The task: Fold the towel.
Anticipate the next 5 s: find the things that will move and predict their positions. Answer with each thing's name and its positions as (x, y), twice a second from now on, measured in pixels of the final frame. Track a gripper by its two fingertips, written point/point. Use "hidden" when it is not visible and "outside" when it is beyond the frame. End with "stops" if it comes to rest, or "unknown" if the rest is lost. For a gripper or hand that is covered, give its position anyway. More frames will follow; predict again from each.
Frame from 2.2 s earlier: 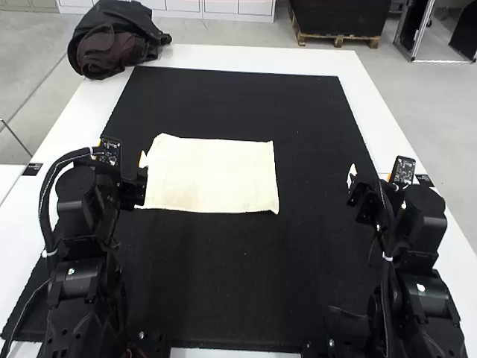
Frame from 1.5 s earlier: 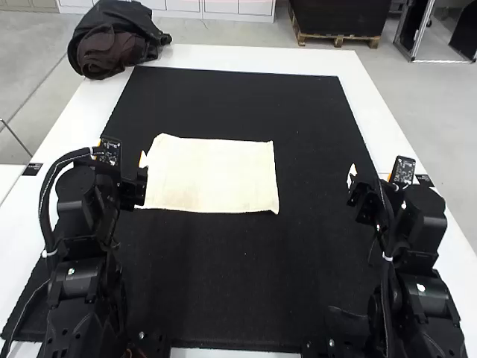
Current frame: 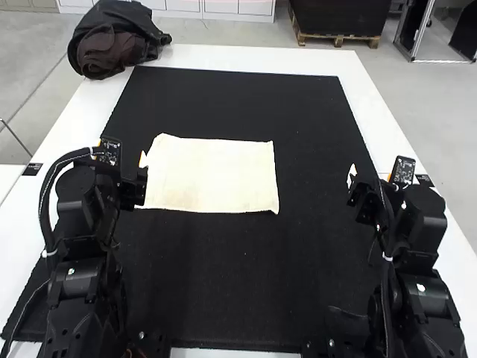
robot's left gripper: (102, 147)/(143, 155) (102, 147)/(143, 155) (102, 147)/(143, 155) (102, 147)/(143, 155) (102, 147)/(143, 155) (105, 147)/(145, 155) (83, 110)/(130, 115) (90, 27)/(132, 29) (114, 109)/(147, 108) (130, 141)/(159, 139) (135, 142)/(162, 142)
robot's right gripper: (355, 166)/(391, 171) (355, 166)/(391, 171) (355, 166)/(391, 171) (355, 166)/(391, 171) (355, 166)/(391, 171) (355, 166)/(392, 170) (370, 129)/(416, 118) (357, 52)/(394, 52) (322, 119)/(348, 123) (292, 144)/(315, 144) (281, 139)/(303, 139)

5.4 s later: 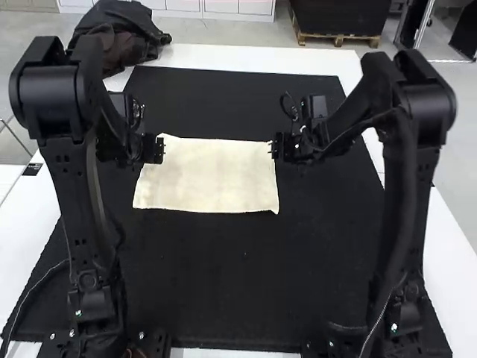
cream towel: (209, 175) (209, 175) (209, 175) (209, 174) (209, 174) (209, 173) (210, 168) (210, 172) (210, 178) (210, 181) (210, 185)
robot's left gripper: (137, 146)/(163, 146) (139, 145)/(165, 144) (140, 142)/(165, 142) (141, 151)/(165, 150) (155, 148)/(155, 148) (155, 141)/(155, 141) (154, 134)/(154, 134) (149, 138)/(149, 138) (147, 141)/(147, 141) (140, 148)/(140, 148) (141, 163)/(141, 163)
robot's right gripper: (269, 147)/(290, 145) (262, 149)/(283, 146) (259, 145)/(280, 143) (258, 147)/(279, 143) (269, 147)/(269, 147) (278, 138)/(278, 138) (279, 133)/(279, 133) (279, 135)/(279, 135) (280, 142)/(280, 142) (283, 158)/(283, 158) (284, 168)/(284, 168)

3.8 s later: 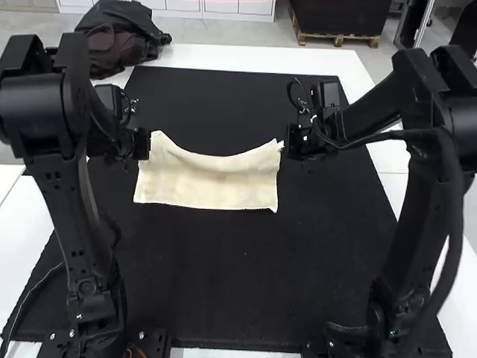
cream towel: (209, 176) (210, 180) (210, 183) (210, 187) (210, 191) (209, 192) (209, 192) (208, 192) (216, 191) (213, 189) (204, 188)
robot's left gripper: (148, 143)/(148, 143) (144, 142)/(144, 142) (140, 156)/(140, 156) (140, 169)/(140, 169) (122, 175)/(150, 177) (102, 173)/(134, 172) (102, 173)/(134, 171) (101, 168)/(133, 167) (99, 167)/(132, 165) (97, 167)/(130, 164) (95, 165)/(128, 161)
robot's right gripper: (280, 142)/(280, 142) (283, 151)/(283, 151) (284, 162)/(284, 162) (284, 172)/(284, 172) (275, 188)/(291, 189) (272, 181)/(293, 183) (266, 181)/(286, 182) (267, 187)/(280, 187) (277, 190)/(277, 190) (270, 169)/(270, 169) (232, 163)/(232, 163)

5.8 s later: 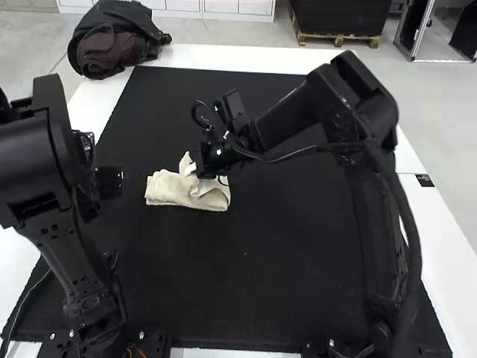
cream towel: (190, 188) (186, 185) (182, 186) (182, 186) stops
robot's right gripper: (186, 169)/(186, 169) (174, 158)/(174, 158) (151, 159)/(162, 159) (163, 112)/(163, 112) (183, 151)/(183, 151) (177, 164)/(177, 164) (164, 185)/(164, 185) (163, 183)/(163, 183) (154, 154)/(154, 154) (151, 158)/(151, 158) (149, 166)/(149, 166)

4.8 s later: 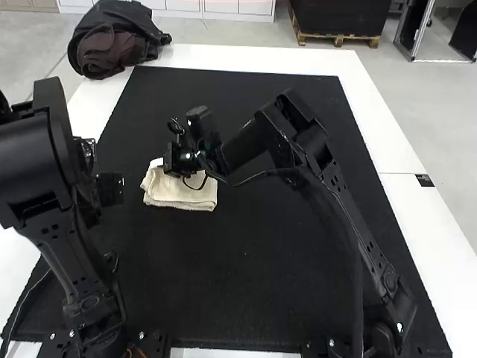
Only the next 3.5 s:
robot's left gripper: (83, 182)/(118, 176) (83, 182)/(118, 176) (83, 182)/(117, 174) (87, 128)/(123, 125) (103, 27)/(146, 30) (35, 12)/(100, 12) (71, 70)/(123, 70) (108, 146)/(148, 147)
robot's right gripper: (151, 161)/(151, 161) (149, 180)/(149, 180) (154, 139)/(154, 139) (204, 20)/(209, 24) outside outside (393, 77)/(444, 80) (351, 167)/(387, 169)

